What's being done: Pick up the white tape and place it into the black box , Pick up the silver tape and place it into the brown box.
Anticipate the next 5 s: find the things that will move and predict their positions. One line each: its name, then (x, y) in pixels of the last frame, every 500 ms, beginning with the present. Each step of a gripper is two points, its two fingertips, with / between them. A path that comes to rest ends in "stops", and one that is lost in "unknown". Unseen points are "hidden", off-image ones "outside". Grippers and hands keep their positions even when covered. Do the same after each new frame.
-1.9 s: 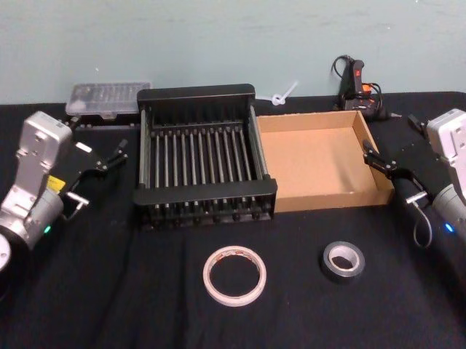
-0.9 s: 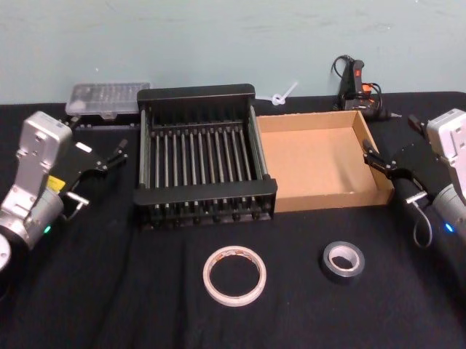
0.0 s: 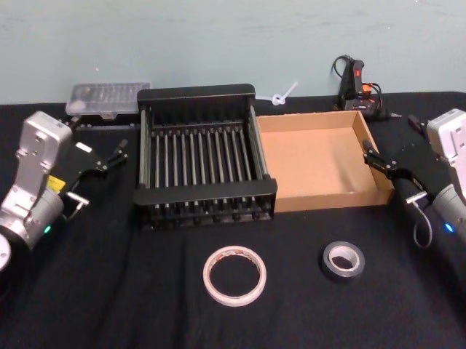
robot's right gripper: (370, 140)/(412, 120) (365, 145)/(407, 124) (359, 155)/(402, 136) (348, 183)/(389, 163) (346, 221)/(386, 201) (345, 246)/(383, 225) (344, 250)/(382, 230) (343, 252)/(380, 232) (342, 253)/(380, 233) (345, 250)/(375, 234) (355, 246)/(367, 239)

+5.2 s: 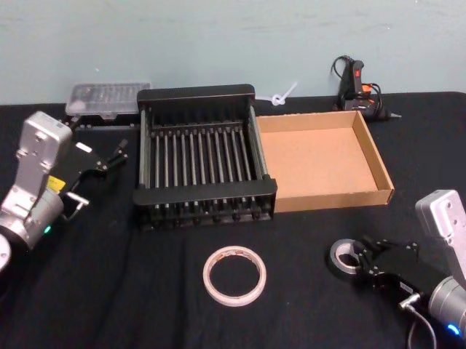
silver tape roll: (349, 260) (348, 254) (347, 228) (345, 189) (342, 153) (335, 133) (326, 134) (321, 140) (319, 144) (317, 149) (317, 149)
robot's right gripper: (359, 245)/(365, 242) (361, 242)/(366, 240) (358, 217)/(364, 214) (355, 173)/(361, 169) (352, 132)/(357, 128) (343, 114)/(348, 111) (333, 120)/(338, 118) (325, 125)/(330, 122) (321, 126)/(334, 119) (313, 129)/(341, 114) (310, 131)/(344, 113)

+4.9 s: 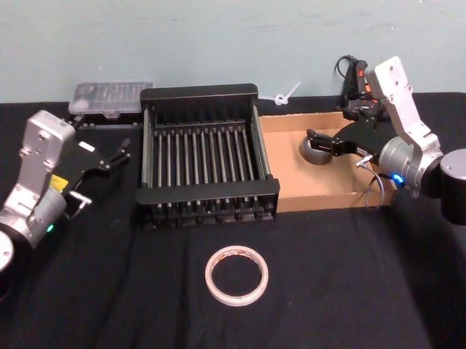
robot's right gripper: (310, 131)/(344, 113) (312, 130)/(346, 112) (318, 138)/(353, 117) (323, 171)/(358, 149) (311, 213)/(344, 187) (277, 239)/(305, 207) (249, 244)/(274, 210) (232, 247)/(255, 212) (230, 254)/(252, 219) (230, 263)/(252, 228) (229, 266)/(250, 231)

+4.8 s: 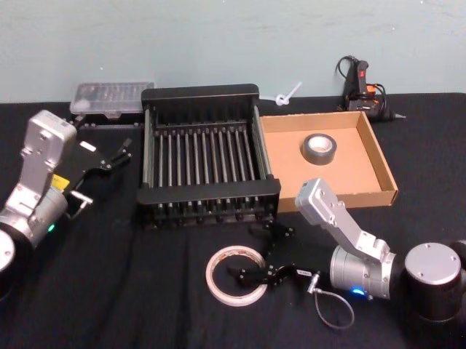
white tape roll: (237, 276) (237, 276) (237, 276) (237, 276) (236, 272) (236, 267) (235, 262) (235, 227) (236, 189) (233, 155) (225, 136)
robot's right gripper: (230, 265)/(251, 230) (230, 266)/(251, 231) (230, 264)/(250, 232) (235, 256)/(245, 239) (242, 250)/(244, 246) (240, 249)/(243, 245) (241, 231)/(244, 227) (242, 198)/(244, 193) (248, 154)/(250, 150) (247, 127)/(250, 123) (236, 111)/(239, 108)

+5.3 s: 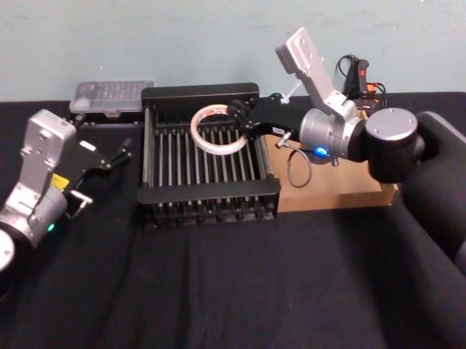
white tape roll: (219, 129) (217, 137) (222, 162) stops
robot's right gripper: (229, 109)/(232, 106) (227, 116)/(230, 113) (222, 118)/(231, 109) (215, 123)/(237, 104) (213, 126)/(240, 102) (224, 120)/(252, 95) (263, 115)/(294, 91) (299, 130)/(335, 107) (324, 142)/(362, 123) (327, 148)/(365, 130) (327, 148)/(365, 130)

